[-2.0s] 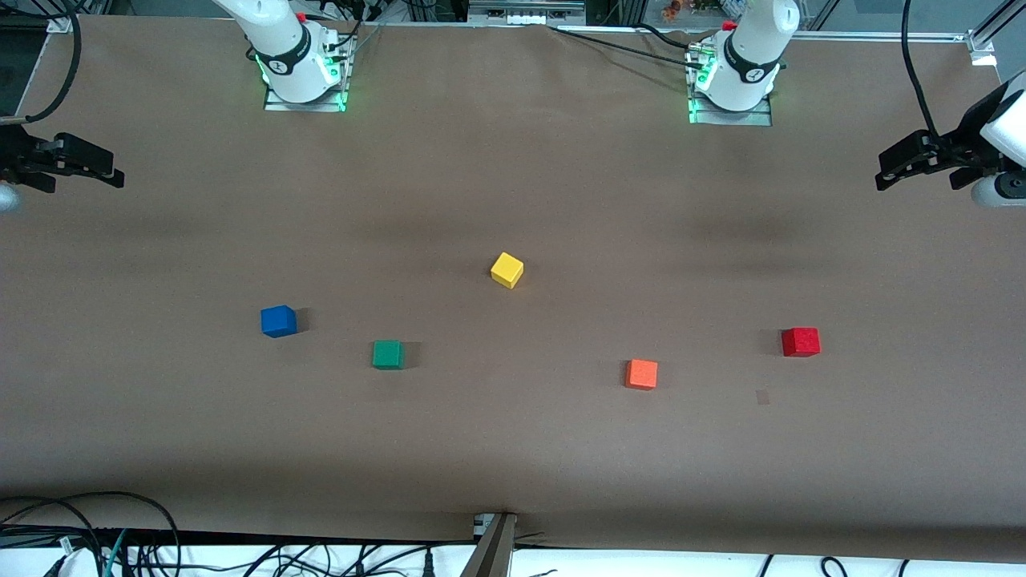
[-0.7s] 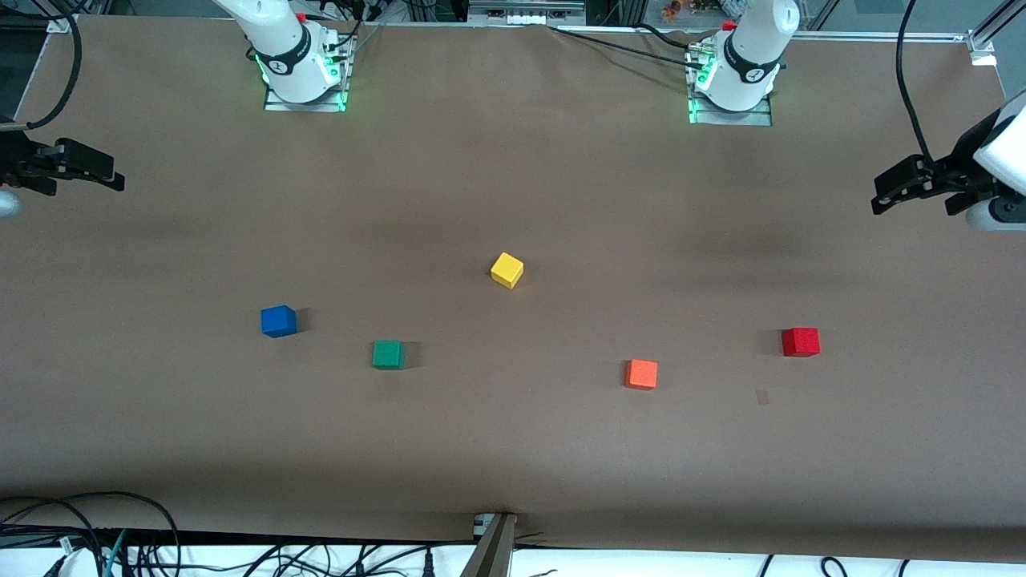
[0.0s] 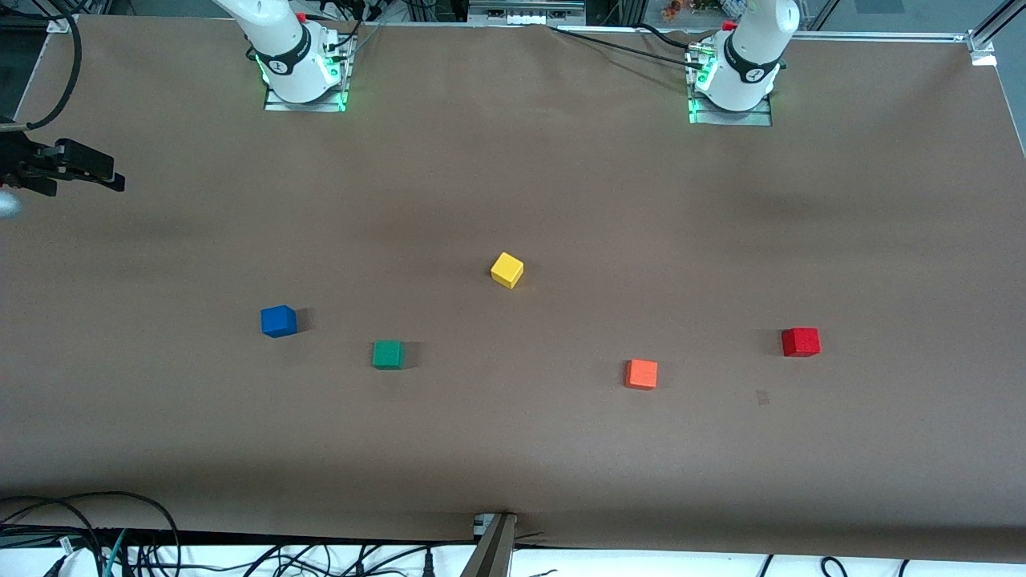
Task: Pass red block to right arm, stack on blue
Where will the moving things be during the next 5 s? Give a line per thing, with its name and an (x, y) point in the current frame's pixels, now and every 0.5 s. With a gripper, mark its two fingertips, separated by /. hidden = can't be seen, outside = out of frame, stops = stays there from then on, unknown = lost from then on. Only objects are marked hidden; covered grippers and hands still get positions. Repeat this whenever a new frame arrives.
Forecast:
robot's left gripper: outside outside outside outside outside (958, 311)/(973, 353) (883, 313)/(892, 356) (833, 317)/(838, 359) (814, 317)/(819, 359) (801, 316)/(804, 358) (798, 317)/(801, 359)

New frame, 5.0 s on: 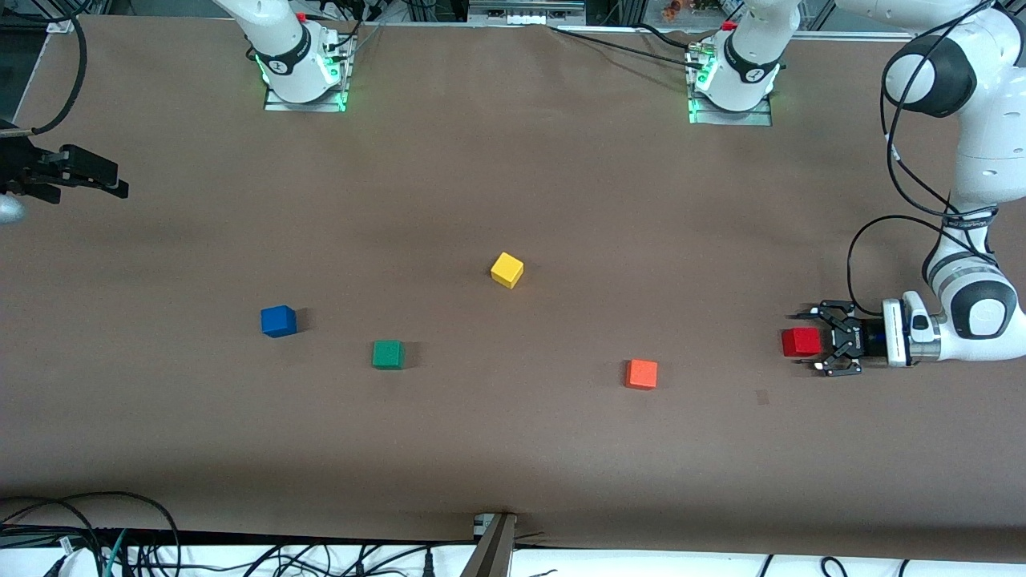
red block: (800, 341) (774, 346) (658, 341) (541, 336) (457, 328) (420, 316) (387, 297) (374, 283) stops
robot's left gripper: (798, 317)/(801, 359) (766, 335)/(768, 361) (674, 333)/(671, 362) (529, 332)/(528, 366) (433, 313)/(436, 349) (391, 300)/(398, 337) (367, 284)/(375, 321) (353, 268)/(361, 307) stops
robot's right gripper: (61, 197)/(124, 192) (62, 197)/(124, 192) (68, 199)/(129, 194) (141, 229)/(191, 221) (240, 248)/(270, 237) (276, 258)/(298, 246) (312, 284)/(334, 281) (334, 297)/(356, 301) (343, 290)/(366, 294) (357, 286)/(380, 289) (366, 288)/(382, 290)

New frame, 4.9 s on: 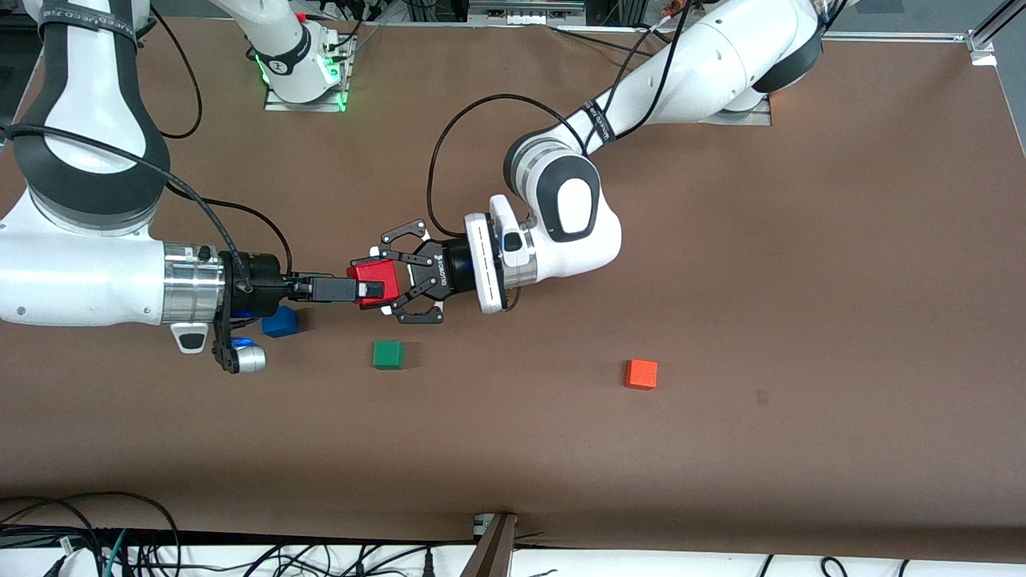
red block: (372, 282) (372, 282) (379, 282) (367, 296) (335, 305) (274, 311) (258, 321) (259, 321) (261, 318) stops
robot's left gripper: (352, 268)/(360, 307) (352, 268)/(361, 307) (360, 259)/(374, 321) (412, 293)/(423, 355) (486, 312)/(492, 371) (654, 355)/(661, 413) (761, 369)/(775, 422) (838, 348)/(853, 395) (960, 322)/(982, 372) outside outside
robot's right gripper: (366, 288)/(382, 290) (366, 288)/(382, 290) (372, 285)/(389, 286) (359, 297)/(376, 299) (321, 305)/(343, 305) (251, 311)/(281, 307) (236, 327)/(266, 322) (243, 326)/(271, 322) (240, 321)/(267, 317) (246, 319)/(272, 313) (247, 314)/(273, 308)

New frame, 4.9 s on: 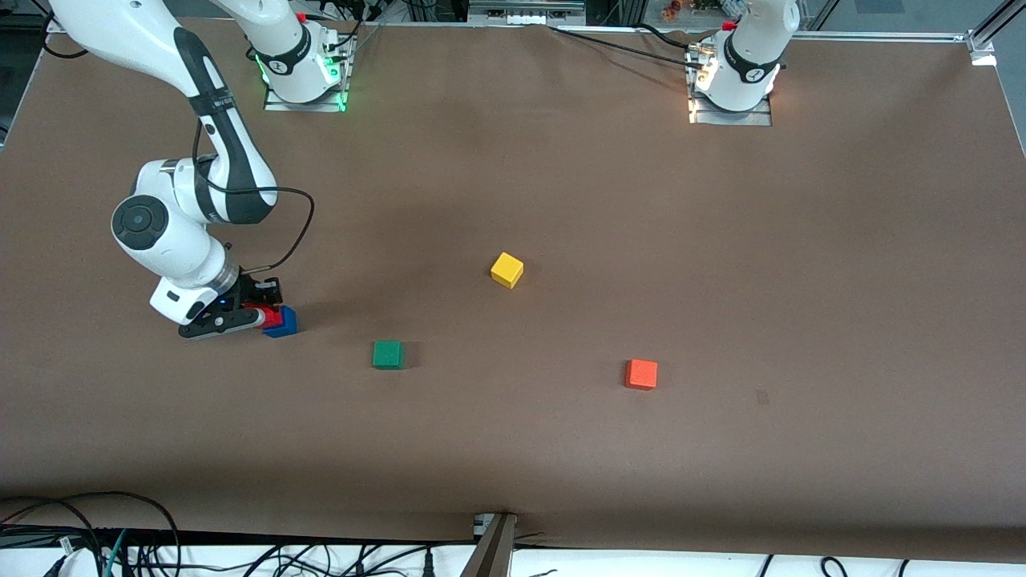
robot's left gripper: outside outside outside (882, 158)/(957, 177) (859, 188)/(929, 199) (866, 188)/(937, 198) (885, 191)/(955, 199) (880, 195)/(950, 203) stops
robot's right gripper: (246, 315)/(273, 309) (249, 312)/(275, 307) (250, 312)/(276, 306) (235, 316)/(280, 306) (205, 303)/(255, 292) (152, 259)/(210, 246) (113, 230)/(174, 218) (65, 192)/(132, 182) (41, 167)/(108, 160) (61, 171)/(127, 161) (64, 176)/(130, 168)

